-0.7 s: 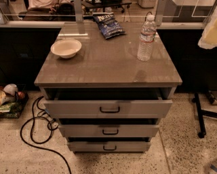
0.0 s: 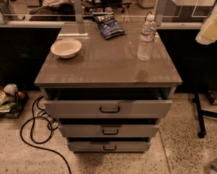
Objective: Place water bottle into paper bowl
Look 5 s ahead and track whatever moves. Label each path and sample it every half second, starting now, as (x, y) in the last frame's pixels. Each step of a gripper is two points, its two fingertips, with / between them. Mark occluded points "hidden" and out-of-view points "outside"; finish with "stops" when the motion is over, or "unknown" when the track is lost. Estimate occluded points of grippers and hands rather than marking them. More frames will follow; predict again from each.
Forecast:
white robot gripper with yellow fingers: (200, 41)/(216, 29) (211, 41)/(216, 25) (205, 37)/(216, 20) (188, 28)/(206, 15) (182, 25)/(201, 13) (179, 31)/(198, 20) (172, 37)/(191, 26) (165, 43)/(183, 31) (157, 50)/(175, 36) (150, 48)/(166, 34) (145, 43)/(157, 32)

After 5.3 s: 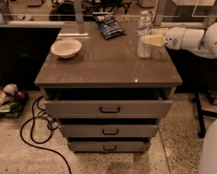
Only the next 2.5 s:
clear plastic water bottle: (144, 36) (142, 43) (141, 48) (138, 50) (135, 52) (133, 54)
white robot gripper with yellow fingers: (142, 39)/(150, 31) (143, 37)/(146, 32) (143, 37)/(144, 34) (142, 37)/(143, 34) stops

